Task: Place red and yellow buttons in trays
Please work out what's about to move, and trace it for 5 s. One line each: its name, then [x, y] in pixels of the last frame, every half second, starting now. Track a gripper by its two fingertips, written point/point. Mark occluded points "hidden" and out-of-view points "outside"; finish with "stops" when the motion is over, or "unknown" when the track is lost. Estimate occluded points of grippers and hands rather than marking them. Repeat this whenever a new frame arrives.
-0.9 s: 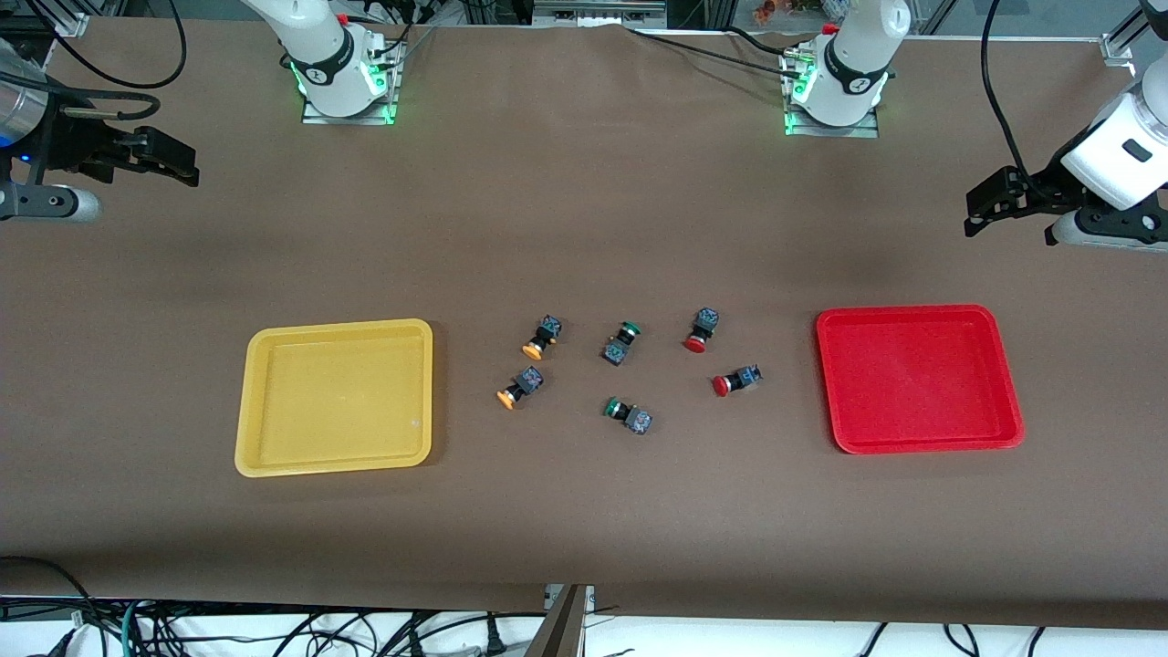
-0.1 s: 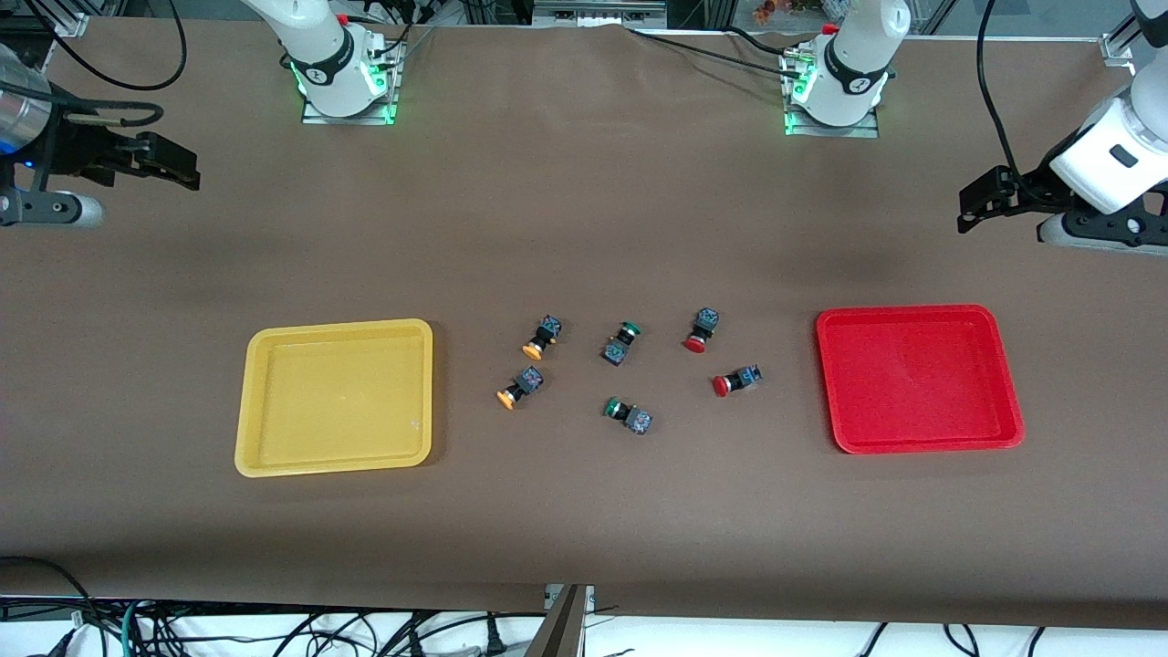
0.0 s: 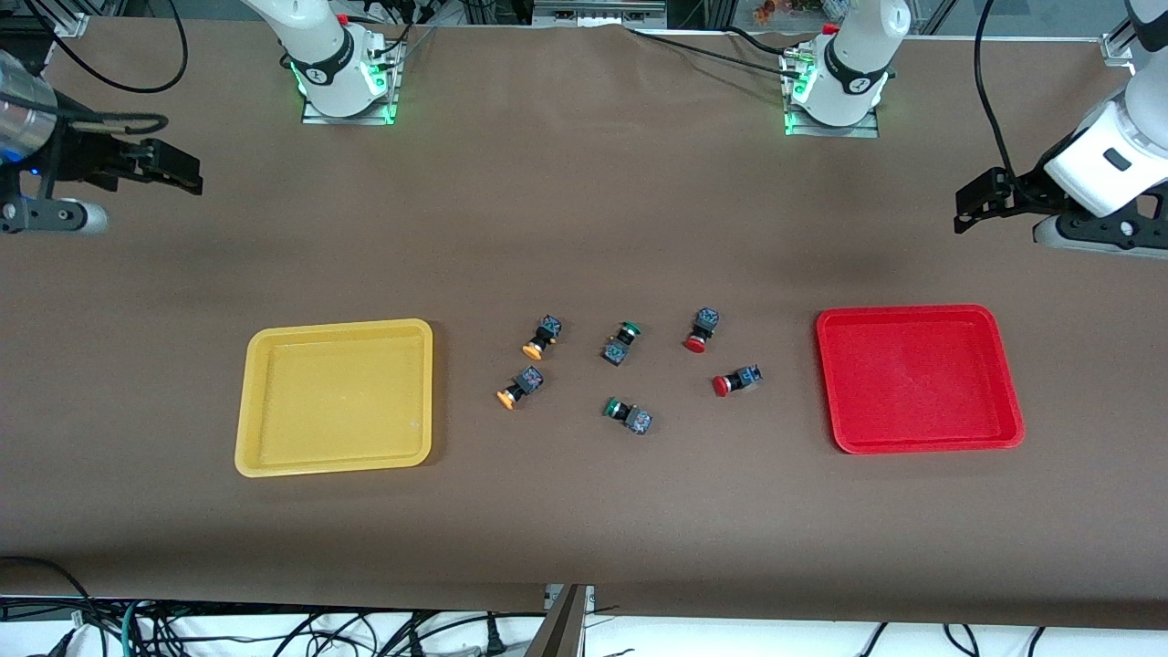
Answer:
yellow push button: [542, 338] [542, 338] [542, 338] [542, 338] [526, 343] [460, 364] [393, 386] [335, 382] [296, 376] hidden [296, 376]
red push button: [735, 381] [735, 381] [735, 381] hidden hidden hidden hidden hidden [880, 389] stops
robot's left gripper: [956, 227]/[1027, 234] [855, 270]/[915, 284] [757, 358]/[802, 385] [724, 353]/[754, 395] [729, 347]/[753, 382] [746, 356]/[756, 371] [859, 348]/[872, 363] [867, 354]/[893, 385] [735, 312]/[778, 342] [663, 303]/[708, 315] [676, 313]/[721, 326]
robot's right gripper: [119, 185]/[196, 188] [187, 255]/[256, 256] [347, 327]/[402, 343] [471, 331]/[517, 354] [522, 324]/[562, 347] [536, 329]/[557, 341] [427, 353]/[449, 360] [288, 367]/[310, 369] [277, 373]/[314, 373] [393, 360]/[441, 377] [503, 362]/[540, 391]

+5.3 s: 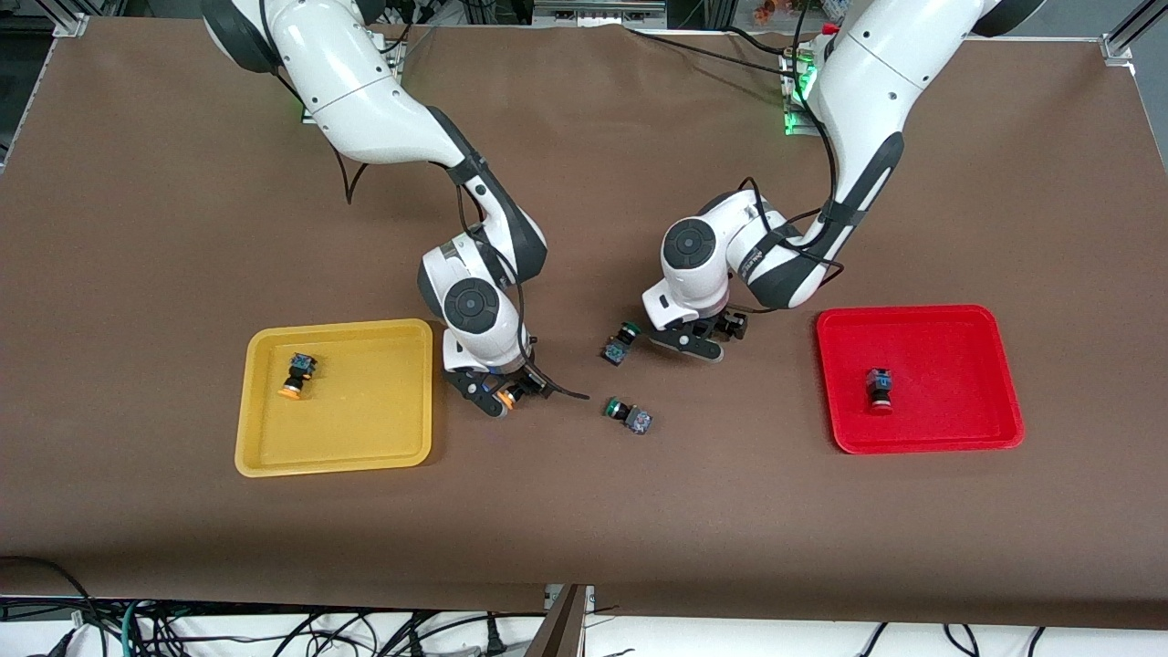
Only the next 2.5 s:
yellow push button: [520, 387] [451, 393] [387, 383] [372, 376] stops
robot's left gripper: [685, 322]/[725, 334] [716, 333]/[738, 340] [840, 363]/[862, 378] [903, 358]/[936, 386] [869, 342]/[916, 377] [947, 276]/[1020, 301]
robot's right gripper: [511, 366]/[542, 391] [479, 374]/[498, 384] [367, 375]/[388, 379] [334, 364]/[380, 369] [217, 299]/[283, 294] [112, 193]/[189, 189]

